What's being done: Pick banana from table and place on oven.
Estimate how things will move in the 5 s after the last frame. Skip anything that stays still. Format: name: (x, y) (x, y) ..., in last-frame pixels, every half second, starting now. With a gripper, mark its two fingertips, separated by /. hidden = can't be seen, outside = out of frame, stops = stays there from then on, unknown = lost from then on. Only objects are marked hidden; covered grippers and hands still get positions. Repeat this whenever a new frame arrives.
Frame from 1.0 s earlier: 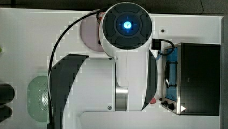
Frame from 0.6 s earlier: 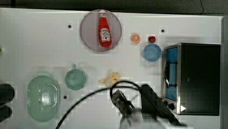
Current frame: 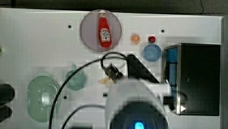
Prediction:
peeled yellow banana: (111, 79) (111, 79) (111, 79) hidden hidden hidden hidden (128, 73) (153, 78) (192, 80) (207, 78)
gripper: (134, 93)/(116, 73) (122, 85)/(110, 72) (119, 81)/(108, 70) (117, 87)/(106, 78) (113, 84)/(107, 78) (112, 78)/(108, 74) (116, 81)/(110, 75) (121, 85)/(114, 77) (153, 91)/(146, 83) (199, 94)/(193, 88) (216, 90)/(208, 85)

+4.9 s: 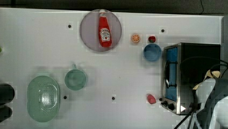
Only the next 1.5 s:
peeled yellow banana: (208, 79) (201, 76) (198, 74) (198, 74)
gripper: (214, 92)/(207, 87) (221, 88)/(206, 81) (227, 83)/(206, 74) (209, 92)/(186, 78)

